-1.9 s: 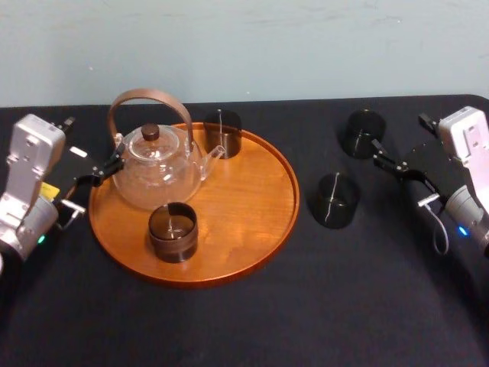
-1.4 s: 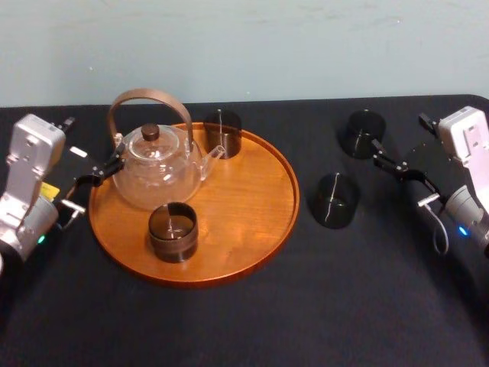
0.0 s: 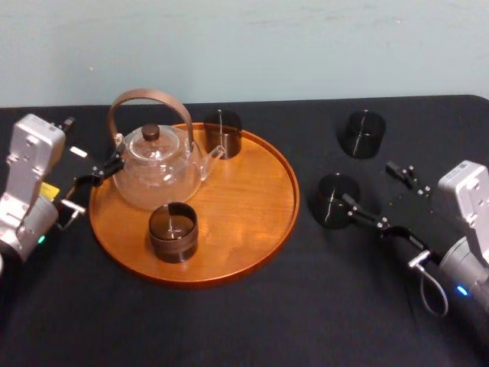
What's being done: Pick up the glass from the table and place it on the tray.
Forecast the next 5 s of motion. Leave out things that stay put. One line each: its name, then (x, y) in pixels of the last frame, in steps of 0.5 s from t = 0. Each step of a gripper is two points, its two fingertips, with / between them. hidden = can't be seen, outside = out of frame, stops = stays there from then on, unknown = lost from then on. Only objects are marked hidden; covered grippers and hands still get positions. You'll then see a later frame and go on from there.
robot's right gripper: (348, 199)/(388, 171) (340, 212)/(378, 187) (337, 216)/(374, 192) (329, 219)/(364, 195) (324, 217)/(358, 194) (317, 217)/(350, 194) (313, 214)/(346, 191) (310, 210)/(343, 188) (306, 209)/(339, 187) stops

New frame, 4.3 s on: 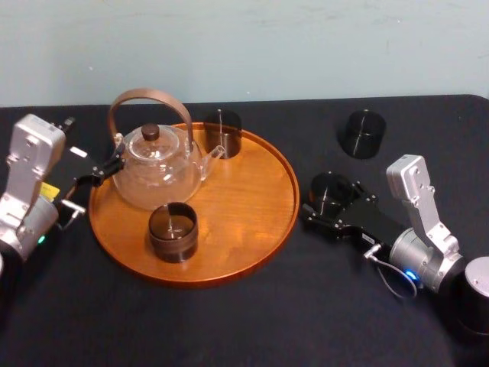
smoky glass cup: (330, 199) (329, 199) (328, 192) (327, 186) (319, 182) (312, 179) (304, 175) (285, 184) (266, 193) (248, 202) (245, 207)
robot's right gripper: (306, 209)/(339, 187) (308, 208)/(337, 188) (308, 203)/(338, 182) (305, 196)/(336, 174) (299, 192)/(330, 169) (294, 187)/(325, 163) (282, 189)/(313, 164) (258, 197)/(288, 170) (234, 209)/(262, 179) (227, 216)/(254, 187) (225, 222)/(252, 192)

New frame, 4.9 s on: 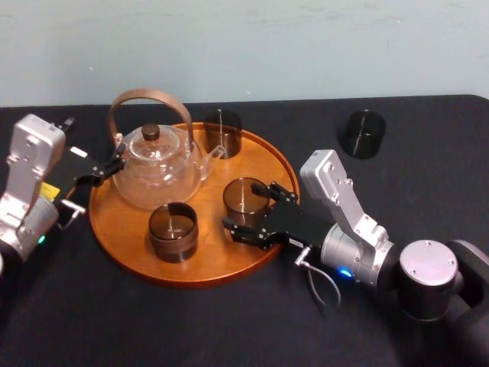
smoky glass cup: (247, 206) (240, 210) (236, 213) (237, 216) (237, 219) (236, 221) stops
robot's right gripper: (226, 221)/(253, 192) (219, 226)/(246, 196) (216, 228)/(242, 198) (217, 231)/(242, 201) (217, 233)/(243, 203) (217, 232)/(243, 203) (216, 234)/(244, 201) (222, 236)/(250, 203) (240, 241)/(269, 209) (273, 234)/(304, 205) (327, 205)/(363, 183)

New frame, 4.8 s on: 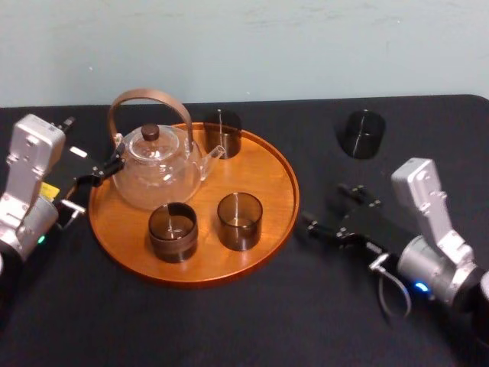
smoky glass cup: (364, 134) (364, 134) (364, 134) (364, 134) (364, 134) (364, 134) (361, 132) (359, 131) (359, 132) (360, 134) (353, 142)
robot's right gripper: (306, 217)/(340, 192) (364, 176)/(402, 161) (361, 165)/(398, 152) (357, 158)/(394, 146) (358, 149)/(394, 139) (348, 138)/(383, 127) (338, 133)/(372, 122) (340, 133)/(371, 123) (341, 133)/(372, 124) (342, 136)/(372, 127) (335, 149)/(365, 137)

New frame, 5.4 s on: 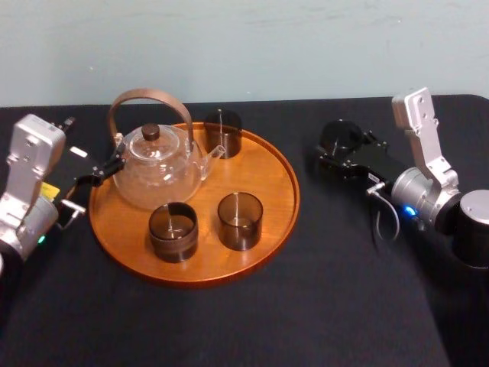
smoky glass cup: (340, 144) (323, 138) (303, 138) (290, 142) (272, 150) (264, 157) (262, 161) (260, 164) stops
robot's right gripper: (320, 151)/(351, 136) (302, 146)/(333, 129) (283, 148)/(314, 130) (270, 153)/(299, 134) (252, 160)/(281, 141) (245, 166)/(274, 146) (243, 170)/(271, 150) (241, 174)/(269, 155) (240, 175)/(271, 153) (257, 189)/(288, 167) (258, 191)/(289, 169)

